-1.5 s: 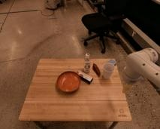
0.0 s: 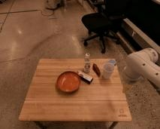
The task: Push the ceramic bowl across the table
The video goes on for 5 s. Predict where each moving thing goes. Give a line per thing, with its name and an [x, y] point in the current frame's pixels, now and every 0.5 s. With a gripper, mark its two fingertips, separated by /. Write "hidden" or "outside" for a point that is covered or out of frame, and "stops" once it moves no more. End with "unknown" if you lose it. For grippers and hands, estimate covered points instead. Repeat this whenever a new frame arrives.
orange ceramic bowl: [68, 82] [68, 82] [68, 82] [68, 82] [68, 82] [68, 82] [68, 82] [68, 82] [66, 78] [63, 74] [61, 70]
robot's right gripper: [123, 92]/[119, 77] [123, 92]/[119, 77] [121, 94]/[117, 79] [114, 104]/[106, 89] [104, 106]/[95, 93] [96, 105]/[87, 93] [89, 104]/[80, 93] [82, 100]/[73, 90] [77, 96]/[68, 87] [71, 91]/[62, 82] [65, 87]/[57, 78]

